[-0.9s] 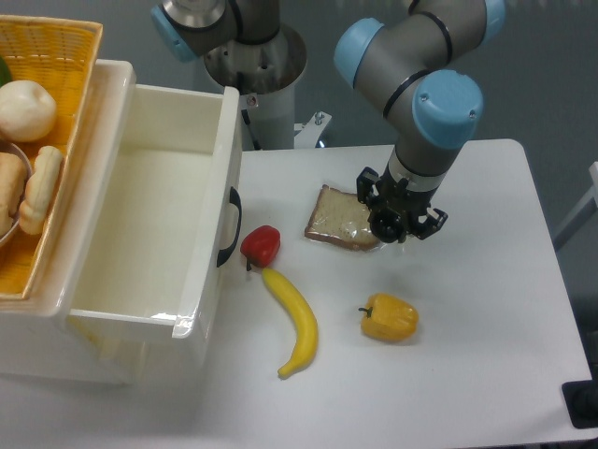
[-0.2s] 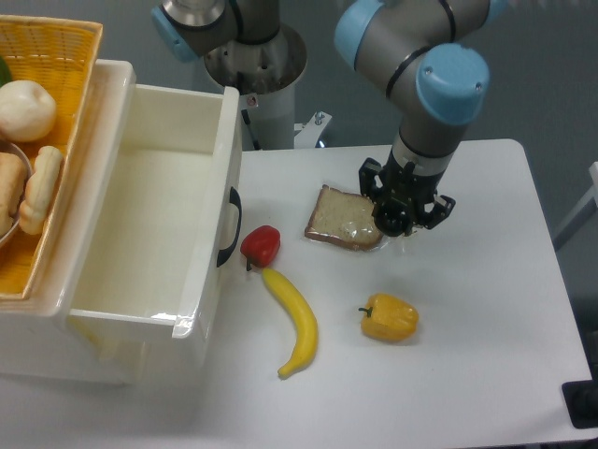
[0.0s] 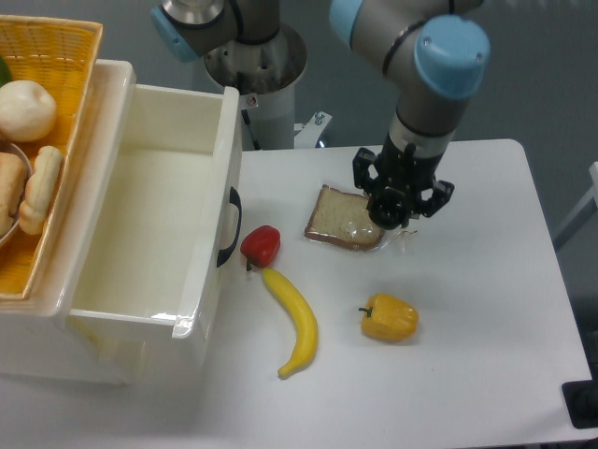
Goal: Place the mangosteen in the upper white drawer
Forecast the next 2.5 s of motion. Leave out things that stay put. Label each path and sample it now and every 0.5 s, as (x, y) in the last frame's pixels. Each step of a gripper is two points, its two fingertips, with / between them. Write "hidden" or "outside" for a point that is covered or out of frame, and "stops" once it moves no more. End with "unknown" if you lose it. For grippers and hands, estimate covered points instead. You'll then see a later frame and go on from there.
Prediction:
dark round mangosteen: (388, 210) (344, 183) (289, 160) (221, 150) (185, 172) (149, 195)
gripper: (392, 217)/(389, 215) (358, 185)/(353, 184) (289, 162)/(283, 161) (225, 156)/(216, 154) (194, 162)/(172, 156) (211, 166)/(146, 144)

